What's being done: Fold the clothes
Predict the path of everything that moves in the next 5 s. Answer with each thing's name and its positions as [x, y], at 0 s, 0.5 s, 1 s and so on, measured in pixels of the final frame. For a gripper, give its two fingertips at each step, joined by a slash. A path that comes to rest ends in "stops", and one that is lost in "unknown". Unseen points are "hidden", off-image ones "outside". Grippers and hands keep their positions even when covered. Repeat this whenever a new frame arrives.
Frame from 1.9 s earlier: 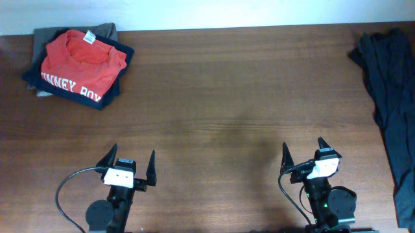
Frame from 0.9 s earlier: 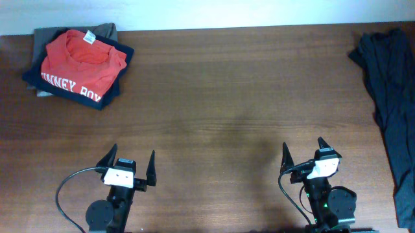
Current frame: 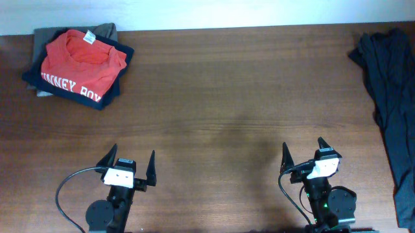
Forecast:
robot's right gripper: [285, 144]/[319, 139] [285, 144]/[319, 139] [257, 169]/[276, 147] [269, 151]/[294, 130] [314, 56]/[349, 62] [359, 44]/[392, 55] [370, 70]/[400, 80] [366, 71]/[394, 79] [362, 66]/[387, 71] [365, 69]/[377, 72] [370, 72]/[371, 72]

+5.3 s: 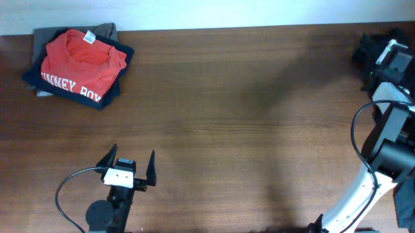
dark teal shirt: [397, 107] [392, 109] [385, 112] stops
black garment with white logo: hidden [388, 97] [377, 96] stops
robot's right gripper: [379, 63]/[379, 64] [369, 59]/[369, 59] [365, 57]/[365, 58] [380, 64]/[388, 67] [360, 59]/[370, 62] [354, 61]/[364, 63] [340, 58]/[352, 60] [361, 65]/[372, 68] [357, 71]/[368, 73] [350, 78]/[361, 80] [349, 79]/[360, 81]

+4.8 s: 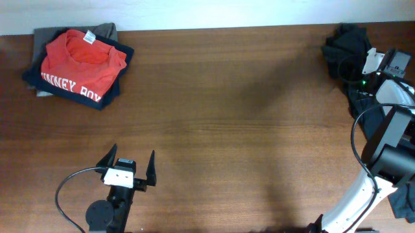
dark teal shirt: [384, 114] [384, 114] [383, 113] [371, 101] [317, 104] [258, 104] [248, 108] stops
black garment with white logo: [376, 97] [376, 97] [376, 97] [378, 99] [379, 103] [379, 104] [379, 104] [379, 104] [379, 104] [380, 104] [386, 107]
robot's right gripper: [349, 79]/[360, 81] [352, 82]/[354, 83] [362, 70]/[362, 70] [356, 39]/[356, 39] [269, 48]/[269, 48] [212, 86]/[212, 86] [218, 86]/[231, 81] [319, 66]/[319, 66] [337, 67]/[337, 67] [336, 72]/[336, 72] [362, 79]/[363, 79]

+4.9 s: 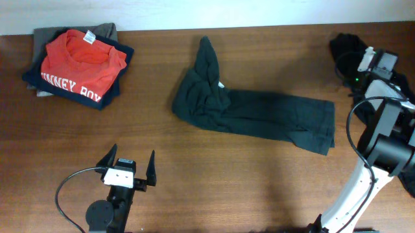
black garment with white logo: [384, 106] [393, 110] stops
robot's right gripper: [356, 77]/[356, 77] [382, 89]/[385, 90] [388, 59]/[403, 68] [371, 63]/[389, 78] [335, 107]/[356, 126] [319, 123]/[341, 143] [313, 138]/[330, 155] [310, 147]/[327, 163] [315, 151]/[333, 168] [318, 151]/[330, 161] [323, 153]/[323, 154]

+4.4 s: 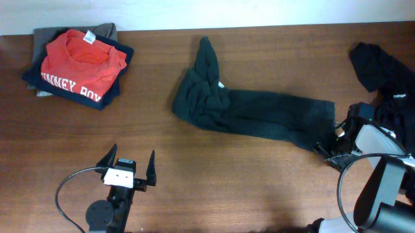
dark teal shirt: [246, 109] [247, 110] [247, 110] [248, 111] [248, 115] stops
robot's left gripper: [116, 146]/[151, 151] [116, 146]/[151, 151] [116, 146]/[151, 151] [117, 146]/[151, 151] [150, 151]/[177, 170] [155, 148]/[181, 174] [150, 123]/[177, 143] [175, 110]/[205, 119] [201, 107]/[230, 100] [209, 109]/[230, 88] [214, 111]/[228, 87]
robot's right gripper: [316, 151]/[331, 164] [323, 153]/[323, 153] [328, 155]/[328, 156] [343, 153]/[343, 153] [340, 160]/[340, 160] [337, 161]/[337, 161] [337, 161]/[337, 161] [337, 160]/[337, 160] [336, 163]/[336, 163] stops

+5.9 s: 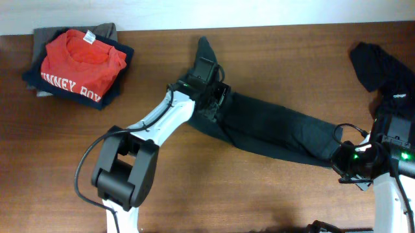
robot's left gripper: [219, 112]/[227, 93] [219, 119]/[226, 101] [217, 103]/[226, 85] [214, 107]/[223, 89] [212, 102]/[217, 93] [216, 98]/[216, 98] [200, 86]/[200, 86] [178, 98]/[178, 98] [200, 44]/[202, 43] [198, 73]/[216, 66] [182, 97]/[212, 91]

